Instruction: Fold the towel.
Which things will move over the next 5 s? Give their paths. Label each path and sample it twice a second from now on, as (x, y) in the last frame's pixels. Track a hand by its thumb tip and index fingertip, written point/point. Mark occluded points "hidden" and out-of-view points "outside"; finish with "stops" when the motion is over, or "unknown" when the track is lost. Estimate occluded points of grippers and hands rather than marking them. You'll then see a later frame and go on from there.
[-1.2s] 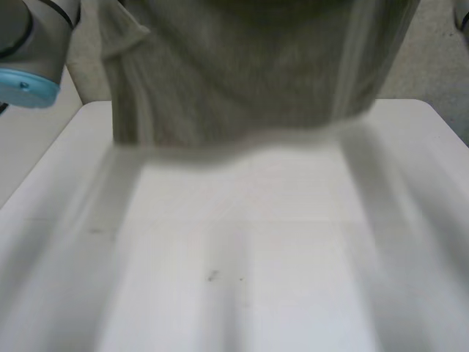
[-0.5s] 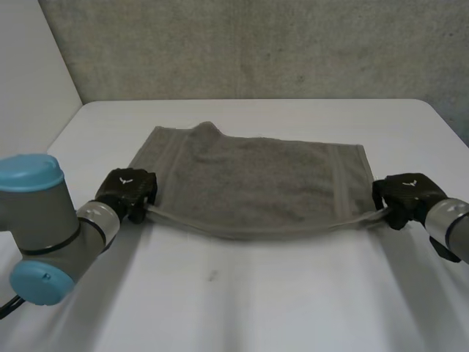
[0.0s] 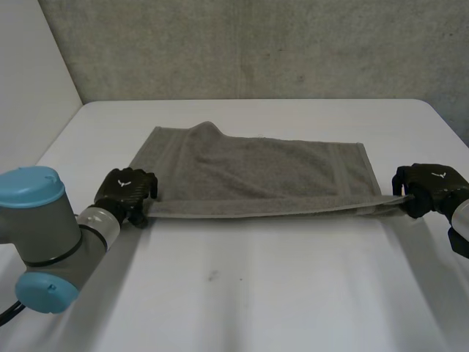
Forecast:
gray towel: (258, 177) (256, 176) (256, 188) (258, 221) (257, 213) (256, 207) (259, 206) (317, 216) (311, 221) (277, 220) (271, 220)
left robot hand: (147, 218)/(154, 198) (134, 217)/(140, 205) (101, 239)/(109, 230) (101, 223)/(111, 213) (123, 199)/(140, 165) (138, 185)/(159, 126) (139, 208)/(154, 141) (139, 222)/(152, 152) (140, 225)/(152, 155) (147, 229)/(160, 159) (166, 230)/(184, 156)
right robot hand: (405, 206)/(397, 194) (419, 202)/(411, 191) (425, 221)/(415, 208) (436, 224)/(421, 208) (419, 193)/(406, 156) (407, 182)/(391, 128) (412, 214)/(397, 179) outside outside (282, 218)/(259, 177) (320, 246)/(309, 225)

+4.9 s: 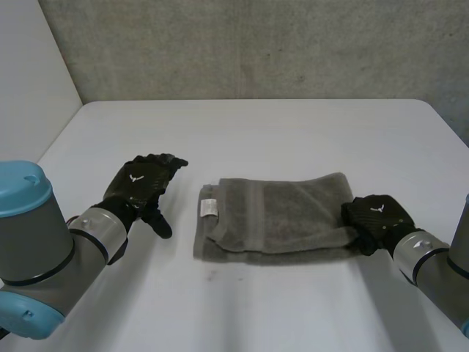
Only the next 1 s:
gray towel: (277, 220) (254, 221) (254, 223)
left robot hand: (169, 235)/(187, 163) (159, 211)/(176, 134) (213, 207)/(226, 134)
right robot hand: (355, 244)/(345, 221) (210, 250)/(196, 236) (291, 221)/(272, 165)

